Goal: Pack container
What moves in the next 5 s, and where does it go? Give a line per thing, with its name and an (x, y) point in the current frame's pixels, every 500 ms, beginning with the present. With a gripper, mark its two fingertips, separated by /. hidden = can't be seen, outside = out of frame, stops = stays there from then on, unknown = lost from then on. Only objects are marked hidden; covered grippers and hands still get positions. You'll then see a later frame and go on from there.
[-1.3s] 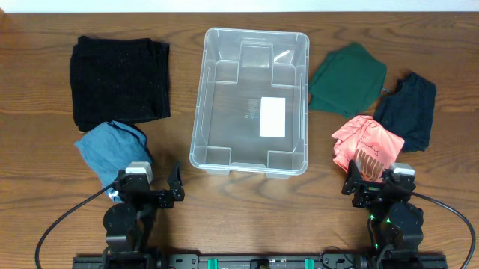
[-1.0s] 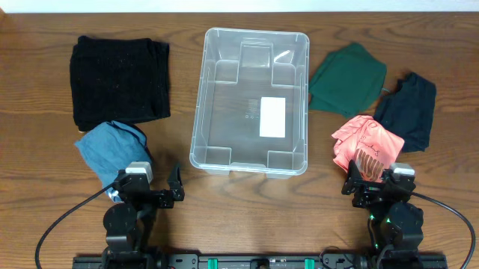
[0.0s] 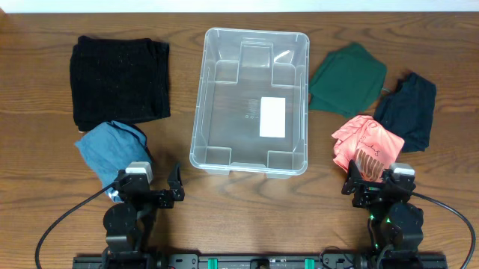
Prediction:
black folded garment: (120, 81) (120, 81) (120, 81) (120, 81) (120, 81) (120, 81) (120, 81) (121, 81) (124, 77) (129, 71) (123, 56)
robot's left gripper: (140, 163)/(177, 162) (140, 163)/(177, 162) (139, 158)/(172, 152) (101, 98)/(140, 78) (55, 79)/(86, 52) (51, 113)/(67, 88) (58, 114)/(76, 94) (72, 116)/(87, 97) (92, 102)/(100, 90) (95, 82)/(95, 81) (78, 30)/(79, 30)

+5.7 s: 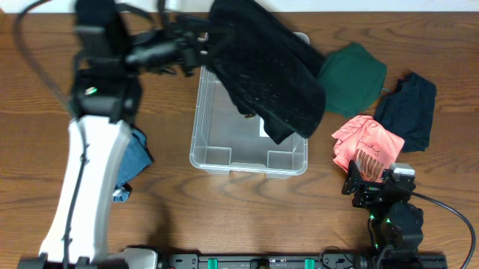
black folded garment: (268, 69) (275, 63) (275, 74) (272, 87) (271, 96) (282, 57) (283, 52) (282, 64) (276, 89) (258, 103) (251, 106)
robot's left gripper: (236, 29)/(237, 30) (268, 34)/(269, 35) (260, 76)/(261, 77) (270, 18)/(271, 19) (260, 71)/(261, 71) (265, 34)/(267, 35) (268, 19)/(269, 20) (268, 26)/(269, 27) (250, 81)/(252, 81) (222, 103)/(224, 103) (208, 87)/(238, 88)

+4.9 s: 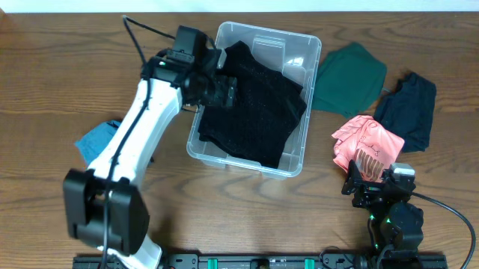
light blue garment: (114, 157) (114, 157) (114, 157) (114, 157) (120, 150) (146, 121) (222, 87) (253, 108) (268, 135) (271, 139) (270, 139)
robot's left gripper: (210, 95)/(239, 95) (143, 75)/(180, 72) (73, 147)/(104, 122) (95, 179)/(115, 151) (112, 162)/(118, 154) (133, 98)/(133, 98) (218, 72)/(219, 72) (253, 110)/(263, 109) (272, 141)/(272, 141) (242, 136)/(272, 135) (129, 89)/(162, 71)

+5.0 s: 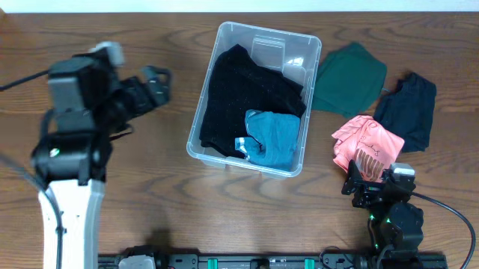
navy garment: (407, 113) (407, 113) (407, 113) (407, 113) (407, 113) (404, 111) (397, 106) (394, 79) (377, 33) (289, 41) (287, 56)
robot's left gripper: (129, 89)/(162, 71) (99, 101)/(131, 78) (102, 106)/(134, 82) stops
robot's right gripper: (352, 161)/(391, 167) (356, 145)/(395, 149) (350, 108)/(389, 108) (381, 61)/(416, 73) (425, 98)/(450, 119) (420, 112)/(440, 133) (398, 105)/(410, 115) (406, 99)/(406, 99) (373, 29)/(373, 29) (296, 43)/(296, 43) (288, 33)/(306, 28)

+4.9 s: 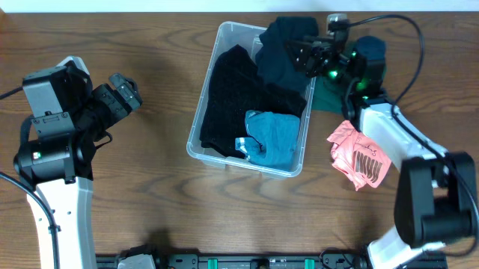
pink printed garment: (363, 152) (363, 152) (363, 152) (361, 151) (359, 151) (358, 147) (356, 131) (324, 111) (292, 90) (269, 77) (275, 82)
robot's right gripper: (285, 39)/(303, 36) (329, 37)/(346, 38) (396, 100)/(421, 124) (386, 141)/(410, 165) (372, 142)/(391, 162) (366, 157)/(370, 162) (389, 102)/(389, 102) (299, 70)/(299, 70) (267, 67)/(280, 70) (314, 47)/(336, 52) (379, 71)/(406, 87)

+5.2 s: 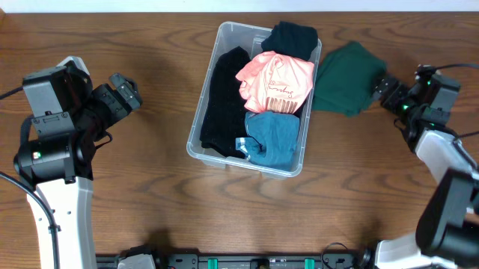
green garment: (347, 80) (347, 80) (347, 79) (367, 30) (325, 40) (267, 67) (245, 79) (245, 79) (249, 81) stops
robot's right gripper: (374, 80)/(399, 96) (359, 86)/(378, 100) (355, 95)/(357, 96) (386, 34)/(386, 34) (282, 71)/(282, 71) (257, 85)/(258, 85) (274, 69)/(288, 59) (266, 54)/(267, 53) (265, 76)/(265, 76) (325, 37)/(359, 30) (352, 45)/(400, 31)

